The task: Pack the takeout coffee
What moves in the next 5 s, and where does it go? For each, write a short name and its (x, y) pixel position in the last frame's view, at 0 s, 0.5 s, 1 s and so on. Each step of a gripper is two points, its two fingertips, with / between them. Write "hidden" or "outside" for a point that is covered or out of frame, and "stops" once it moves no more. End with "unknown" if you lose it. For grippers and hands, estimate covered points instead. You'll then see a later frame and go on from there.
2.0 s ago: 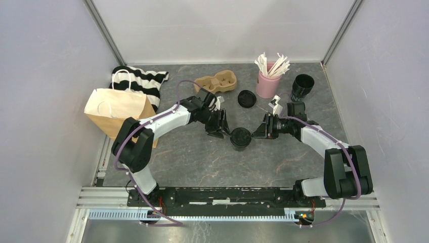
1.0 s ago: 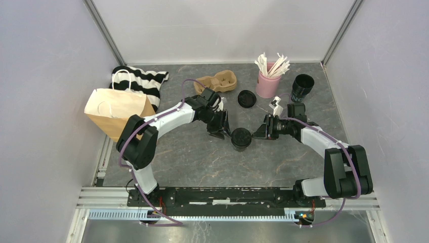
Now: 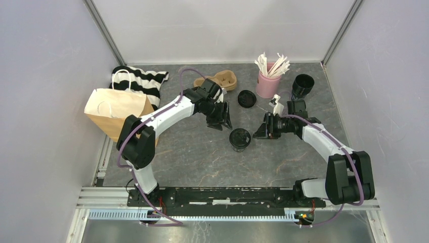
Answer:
robot's left gripper: (222, 129)/(231, 128) (222, 133)/(230, 131) (222, 135)/(230, 134) (223, 137)/(231, 135) (223, 138)/(230, 137) (222, 137)/(229, 136) (217, 131)/(226, 129) (222, 131)/(231, 129) (221, 140)/(229, 139) (225, 137)/(233, 135) (223, 137)/(233, 136)
robot's right gripper: (252, 136)/(257, 137) (251, 137)/(255, 138) (251, 138)/(254, 139) (250, 139)/(253, 140) (250, 139)/(253, 140) (250, 136)/(254, 137) (251, 136)/(255, 137) (249, 145)/(253, 146) (249, 140)/(253, 141) (250, 139)/(254, 140) (255, 140)/(261, 141)

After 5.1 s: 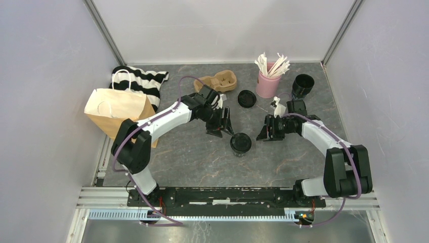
robot's left gripper: (223, 136)/(233, 135) (228, 142)/(237, 141) (228, 147)/(235, 147) (227, 146)/(236, 145) (225, 140)/(233, 139) (226, 146)/(232, 145) (226, 147)/(232, 146) (225, 149)/(231, 148) (227, 147)/(232, 146) (222, 142)/(229, 141) (220, 130)/(232, 128)
robot's right gripper: (256, 139)/(262, 140) (249, 138)/(256, 138) (248, 141)/(251, 141) (248, 140)/(253, 142) (253, 137)/(257, 138) (252, 139)/(255, 140) (252, 141)/(254, 142) (252, 143)/(255, 143) (251, 141)/(254, 141) (252, 137)/(255, 138) (250, 139)/(258, 139)

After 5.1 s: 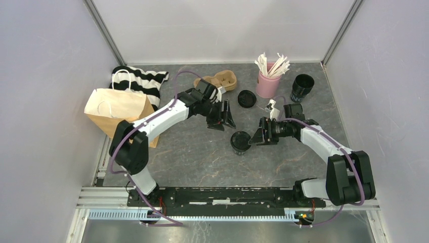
robot's left gripper: (225, 130)/(235, 128) (227, 137)/(234, 136) (223, 140)/(233, 138) (225, 145)/(233, 143) (224, 142)/(234, 140) (225, 142)/(234, 141) (224, 141)/(235, 139) (224, 146)/(235, 145) (224, 147)/(234, 146) (224, 144)/(234, 143) (222, 147)/(232, 147)
robot's right gripper: (249, 142)/(256, 143) (248, 142)/(252, 143) (247, 138)/(254, 139) (246, 146)/(251, 147) (245, 143)/(250, 144) (246, 141)/(249, 141) (244, 139)/(249, 140) (242, 133)/(247, 135) (243, 136)/(247, 137) (245, 140)/(250, 141) (245, 142)/(252, 143)

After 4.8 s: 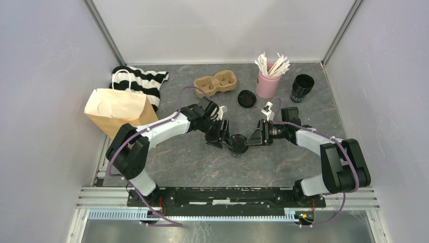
black coffee cup with lid: (238, 145) (238, 145) (238, 145) (240, 144) (245, 140) (270, 128) (292, 122) (292, 122) (286, 123) (267, 127) (255, 131)
robot's left gripper: (223, 147)/(232, 147) (214, 131)/(229, 131) (202, 113)/(218, 115) (201, 113)/(217, 116) (201, 114)/(217, 117) (202, 110)/(218, 114) (204, 105)/(220, 111) (206, 104)/(222, 111) (206, 104)/(222, 111) (206, 106)/(222, 109) (225, 124)/(237, 120)
robot's right gripper: (245, 143)/(250, 144) (242, 134)/(253, 130) (231, 143)/(244, 131) (230, 147)/(243, 134) (232, 146)/(244, 134) (267, 121)/(284, 118) (284, 117)/(302, 117) (283, 119)/(302, 119) (284, 120)/(303, 119) (265, 127)/(281, 118) (247, 136)/(259, 123)

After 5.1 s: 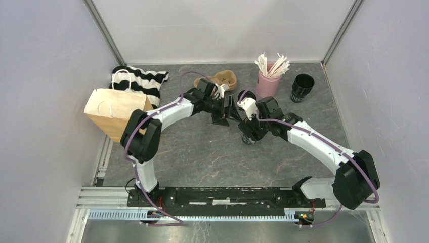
black coffee cup with lid: (253, 133) (253, 134) (253, 133) (253, 133) (255, 133) (263, 130) (296, 126) (300, 127) (303, 129) (298, 127) (293, 125)
robot's left gripper: (230, 125)/(242, 122) (239, 132)/(250, 131) (236, 132)/(249, 132) (234, 122)/(247, 122) (217, 116)/(231, 115) (214, 119)/(229, 117) (214, 115)/(229, 114) stops
robot's right gripper: (246, 137)/(258, 124) (246, 137)/(258, 124) (246, 134)/(260, 122) (246, 134)/(260, 122) (246, 134)/(260, 123) (253, 129)/(267, 121) (292, 121)/(310, 122) (293, 124)/(313, 126) (295, 125)/(315, 127) (290, 120)/(307, 125) (289, 120)/(305, 125)

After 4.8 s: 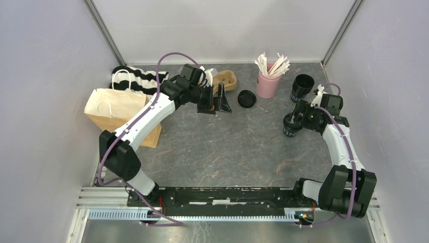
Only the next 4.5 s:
robot's left gripper: (216, 113)/(231, 112) (216, 113)/(231, 112) (212, 108)/(227, 110) (207, 104)/(223, 108) (203, 104)/(219, 107) stops
robot's right gripper: (289, 120)/(305, 125) (291, 121)/(308, 126) (295, 100)/(313, 103) (294, 82)/(308, 84) (296, 78)/(303, 80) (296, 76)/(299, 77) stops

